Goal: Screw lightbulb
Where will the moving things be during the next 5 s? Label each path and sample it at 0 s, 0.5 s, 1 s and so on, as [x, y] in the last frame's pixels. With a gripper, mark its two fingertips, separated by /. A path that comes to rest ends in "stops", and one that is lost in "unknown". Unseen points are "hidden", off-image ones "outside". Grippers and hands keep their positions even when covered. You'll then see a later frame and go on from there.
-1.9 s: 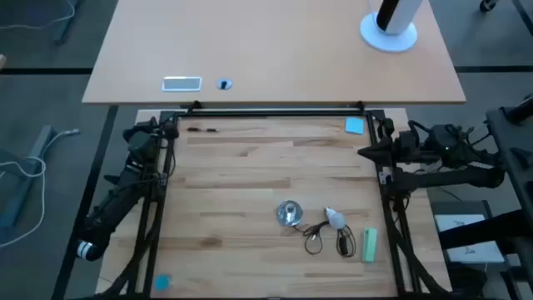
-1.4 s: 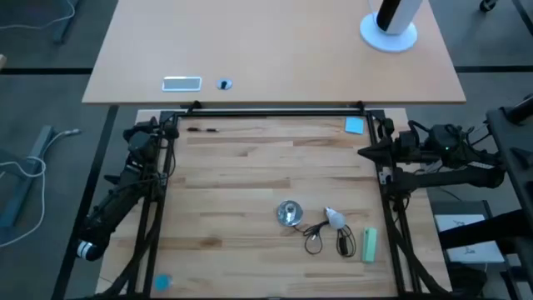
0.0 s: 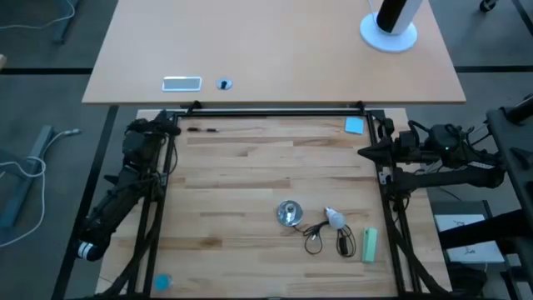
robot's left gripper: [167, 111]/[167, 111] [190, 133]/[190, 133] [181, 149]/[181, 149] [197, 145]/[197, 145] [240, 157]/[240, 157] [256, 180]/[256, 180] [261, 202]/[261, 202] [289, 207]/[289, 207] [303, 205]/[303, 205] [315, 208]/[315, 208] [326, 203]/[325, 207]
robot's right gripper: [356, 153]/[356, 153] [356, 151]/[356, 151] [328, 165]/[328, 165] [306, 170]/[306, 170] [304, 184]/[304, 184] [314, 199]/[314, 199] [320, 195]/[320, 195] [317, 195]/[316, 195] [336, 192]/[336, 190] [345, 212]/[348, 203] [349, 220]/[353, 210]

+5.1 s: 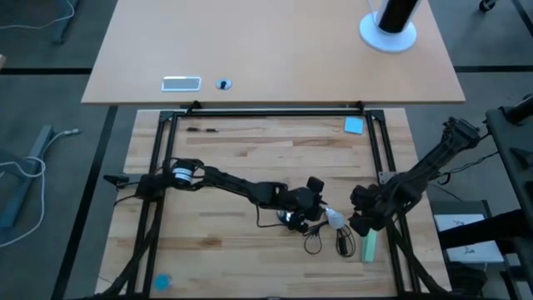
robot's left gripper: [327, 203]/[324, 209] [326, 206]/[322, 214] [324, 201]/[321, 210] [325, 201]/[322, 209] [324, 199]/[320, 207] [327, 202]/[323, 211] [321, 204]/[318, 212] [319, 208]/[316, 217] [314, 206]/[311, 214] [320, 205]/[316, 213] [324, 201]/[320, 209]
robot's right gripper: [350, 219]/[355, 210] [347, 225]/[351, 217] [342, 217]/[347, 209] [344, 214]/[349, 206] [343, 213]/[349, 205] [341, 211]/[346, 203] [341, 202]/[345, 197] [333, 200]/[334, 198] [329, 194]/[330, 193] [325, 200]/[325, 199] [327, 198]/[328, 198]

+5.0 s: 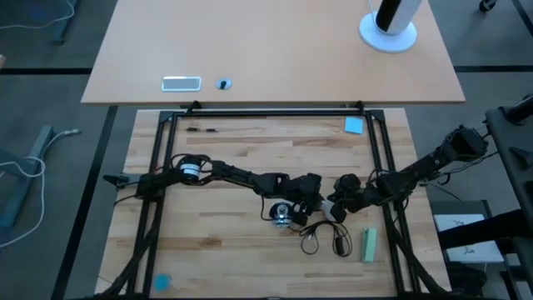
white light bulb: [331, 211] [330, 212] [330, 212] [330, 212] [333, 209] [341, 202] [331, 194] [284, 189] [294, 202] [296, 200] [295, 197]
robot's left gripper: [324, 200]/[321, 209] [324, 203]/[320, 212] [322, 205]/[319, 214] [323, 205]/[321, 211] [323, 205]/[321, 209] [331, 202]/[331, 207] [321, 188]/[321, 194] [278, 189]/[279, 195] [292, 200]/[292, 207] stops
robot's right gripper: [328, 198]/[329, 197] [327, 202]/[327, 202] [327, 202]/[327, 202] [327, 202]/[327, 202] [326, 198]/[326, 198] [332, 176]/[332, 176] [343, 166]/[343, 166] [325, 181]/[325, 181] [306, 197]/[307, 192] [291, 207]/[295, 192] [288, 203]/[290, 194]

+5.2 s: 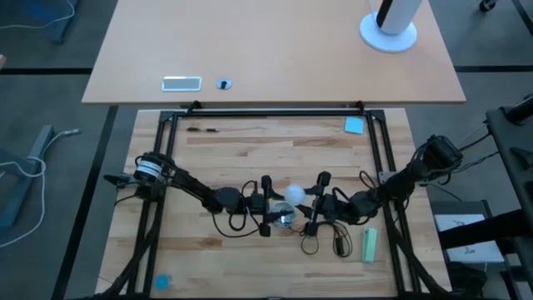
white light bulb: [295, 196] [299, 192] [290, 203] [285, 205] stops
robot's left gripper: [294, 201]/[294, 212] [275, 188]/[277, 198] [267, 177]/[269, 187] [275, 184]/[277, 193] [279, 188]/[281, 197] [282, 189]/[283, 198] stops
robot's right gripper: [288, 199]/[290, 191] [295, 195]/[296, 188] [285, 209]/[286, 203] [279, 208]/[280, 201] [279, 210]/[280, 203] [278, 214]/[279, 203] [279, 214]/[281, 200] [282, 215]/[285, 198] [283, 214]/[285, 201] [285, 212]/[286, 204] [288, 210]/[289, 203]

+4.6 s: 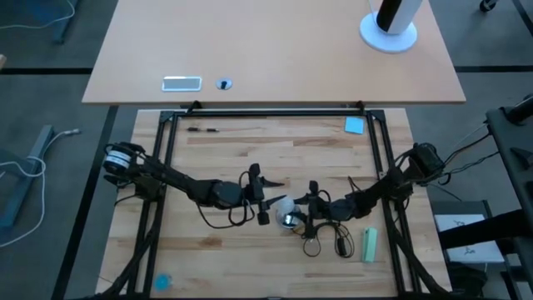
robot's left gripper: [284, 186]/[286, 195] [284, 186]/[286, 196] [283, 192]/[285, 201] [285, 192]/[286, 201] [286, 191]/[287, 200] [271, 196]/[272, 201] [271, 203]/[271, 203] [273, 206]/[273, 206] [275, 204]/[275, 204] [266, 203]/[266, 203] [274, 207]/[274, 207]
robot's right gripper: [286, 211]/[287, 203] [285, 212]/[286, 205] [284, 215]/[285, 205] [284, 216]/[286, 202] [291, 216]/[293, 201] [301, 206]/[302, 200] [299, 201]/[299, 201] [293, 203]/[293, 203] stops

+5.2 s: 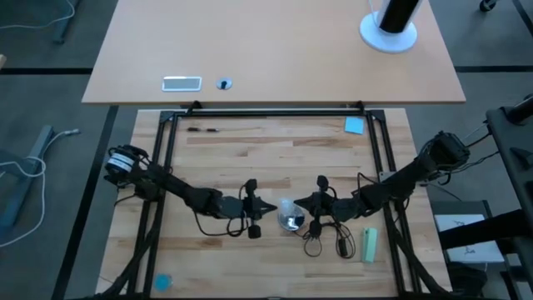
white light bulb: [286, 208] [287, 209] [287, 210] [287, 212] [286, 215] [286, 217] [286, 217] [299, 200] [316, 182] [322, 184] [322, 183]
round chrome lamp base with black cord: [291, 218] [289, 220] [287, 222] [286, 225] stops
robot's left gripper: [277, 207]/[277, 207] [278, 207]/[278, 207] [279, 208]/[279, 208] [279, 210]/[279, 210] [280, 211]/[280, 211] [280, 211]/[280, 211] [280, 212]/[280, 212] [271, 205]/[271, 205] [267, 189]/[267, 189] [274, 169]/[274, 169] [275, 170]/[276, 173]
robot's right gripper: [294, 202]/[294, 202] [294, 202]/[294, 202] [295, 205]/[295, 205] [294, 207]/[294, 207] [295, 210]/[295, 210] [294, 210]/[294, 210] [294, 211]/[294, 211] [296, 206]/[296, 206] [314, 188]/[314, 188] [327, 185]/[328, 184] [337, 184]/[339, 183]

